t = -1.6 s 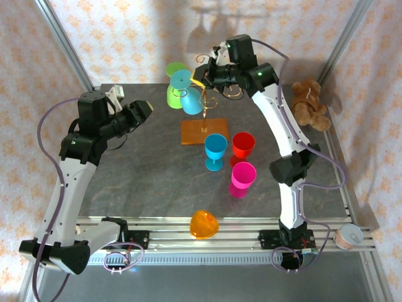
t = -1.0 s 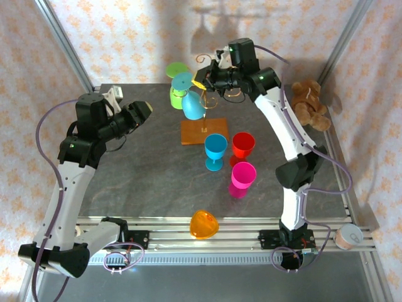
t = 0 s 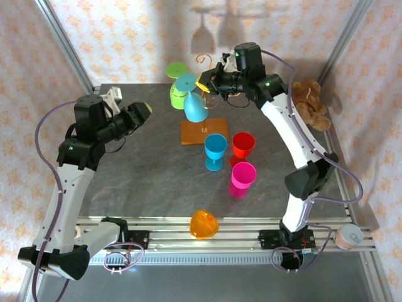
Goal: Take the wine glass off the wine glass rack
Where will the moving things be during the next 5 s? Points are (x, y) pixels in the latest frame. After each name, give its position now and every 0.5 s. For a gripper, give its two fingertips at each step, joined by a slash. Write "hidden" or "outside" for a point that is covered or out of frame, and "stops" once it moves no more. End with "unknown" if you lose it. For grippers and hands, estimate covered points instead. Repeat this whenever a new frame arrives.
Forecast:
light blue wine glass: (192, 100) (193, 103) (193, 105) (187, 113) (180, 120) (179, 136) (177, 152) (176, 151) (175, 150) (175, 149) (176, 146)
robot's left gripper: (144, 114)/(150, 109) (144, 115)/(149, 109) (144, 116)/(149, 110) (143, 118)/(149, 113) (138, 122)/(144, 116) (133, 131)/(140, 126) (133, 140)/(141, 134) (138, 152)/(147, 146) (137, 156)/(148, 149) (142, 155)/(152, 147) (147, 156)/(157, 146)
robot's right gripper: (197, 83)/(197, 83) (200, 86)/(200, 86) (199, 88)/(199, 88) (191, 94)/(191, 94) (184, 105)/(184, 105) (172, 128)/(172, 128) (173, 145)/(173, 145) (168, 155)/(168, 155) (169, 153)/(169, 153) (170, 158)/(170, 158) (171, 153)/(171, 153)

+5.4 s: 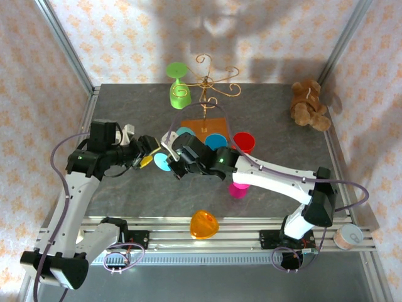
light blue wine glass: (177, 145) (178, 141) (178, 139) (178, 138) (179, 137) (180, 136) (182, 135) (183, 135) (183, 136) (181, 138) (180, 139)
robot's left gripper: (152, 157)/(160, 147) (156, 159)/(162, 148) (156, 158)/(162, 148) (158, 158)/(163, 149) (159, 158)/(163, 150) (160, 156)/(163, 151) (162, 154)/(162, 153) (163, 154)/(163, 154) (162, 159)/(162, 159) stops
robot's right gripper: (170, 158)/(170, 158) (168, 159)/(168, 159) (168, 158)/(168, 158) (168, 158)/(168, 158) (167, 159)/(167, 159) (167, 158)/(167, 158) (167, 159)/(167, 159) (167, 161)/(167, 161) (162, 157)/(165, 154) (160, 147)/(165, 142) (169, 136)/(181, 130)

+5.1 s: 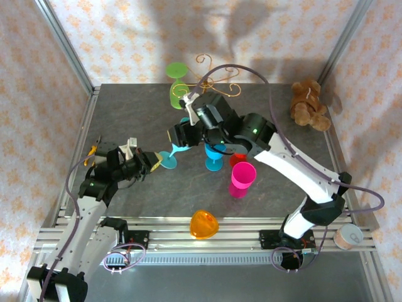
light blue wine glass: (180, 140) (179, 138) (179, 137) (180, 138) (182, 143) (185, 152) (194, 165) (202, 172) (207, 174) (210, 176) (210, 177)
robot's left gripper: (162, 158)/(162, 158) (162, 156)/(163, 155) (162, 156)/(162, 156) (162, 156)/(162, 156) (161, 158)/(163, 153) (159, 163)/(162, 156) (152, 163)/(157, 157) stops
robot's right gripper: (172, 133)/(185, 127) (179, 126)/(192, 123) (176, 132)/(183, 130) (178, 132)/(178, 132) (180, 135)/(180, 135) (180, 142)/(180, 142) (188, 160)/(188, 160) (202, 169)/(202, 169) (205, 171)/(205, 171) (204, 171)/(206, 170) (203, 171)/(208, 169)

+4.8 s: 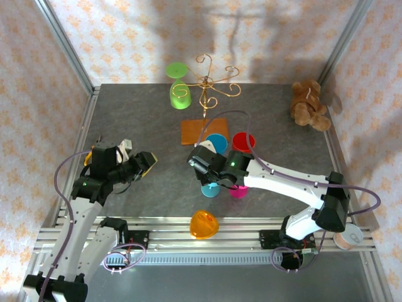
robot's left gripper: (151, 166)/(156, 159) (150, 162)/(155, 156) (148, 115)/(154, 108) (159, 77)/(164, 67) (161, 75)/(166, 66) (164, 74)/(169, 66) (169, 75)/(174, 68) (170, 71)/(172, 68) (171, 69)/(171, 69) (173, 65)/(173, 65) (171, 62)/(171, 62)
robot's right gripper: (203, 171)/(207, 170) (200, 159)/(209, 156) (206, 130)/(221, 128) (212, 117)/(226, 116) (211, 117)/(224, 117) stops

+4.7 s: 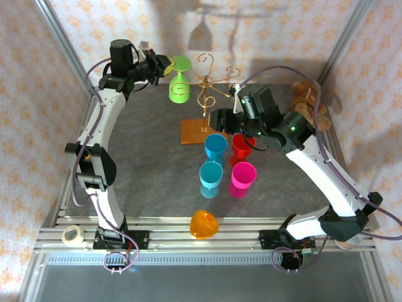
green wine glass: (180, 82) (179, 79) (177, 76) (182, 80) (181, 87) (176, 91) (160, 94) (136, 111) (117, 127) (104, 140) (108, 143)
robot's left gripper: (173, 63)/(173, 63) (171, 63)/(171, 63) (170, 56)/(170, 56) (177, 61)/(177, 61) (179, 68)/(179, 68) (175, 71)/(175, 71) (158, 76)/(158, 76) (136, 95)/(136, 95) (121, 123)/(121, 123) (122, 142)/(122, 142) (132, 159)/(132, 160)
robot's right gripper: (212, 119)/(224, 119) (212, 119)/(224, 119) (212, 119)/(224, 119) (212, 119)/(224, 119) (212, 119)/(224, 119) (211, 119)/(223, 120) (216, 119)/(227, 120) (217, 125)/(228, 125) (217, 129)/(228, 130) (213, 132)/(224, 133) (213, 134)/(224, 134)

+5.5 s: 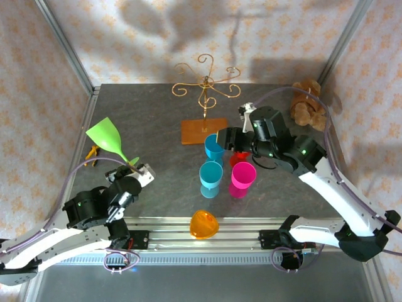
green wine glass: (109, 140) (109, 142) (109, 143) (108, 143) (119, 146) (122, 147) (126, 147) (129, 147) (131, 148) (133, 148) (135, 149)
robot's left gripper: (131, 165)/(131, 165) (126, 170)/(126, 170) (125, 170)/(125, 170) (124, 169)/(124, 169) (128, 172)/(128, 173) (131, 173)/(131, 173) (134, 173)/(134, 173) stops
robot's right gripper: (219, 136)/(229, 136) (202, 143)/(213, 141) (176, 125)/(188, 120) (136, 123)/(149, 115) (127, 130)/(138, 121) (122, 140)/(132, 128) (121, 142)/(130, 128) (125, 146)/(131, 133) (123, 150)/(129, 136) (127, 145)/(128, 144) (129, 149)/(129, 149)

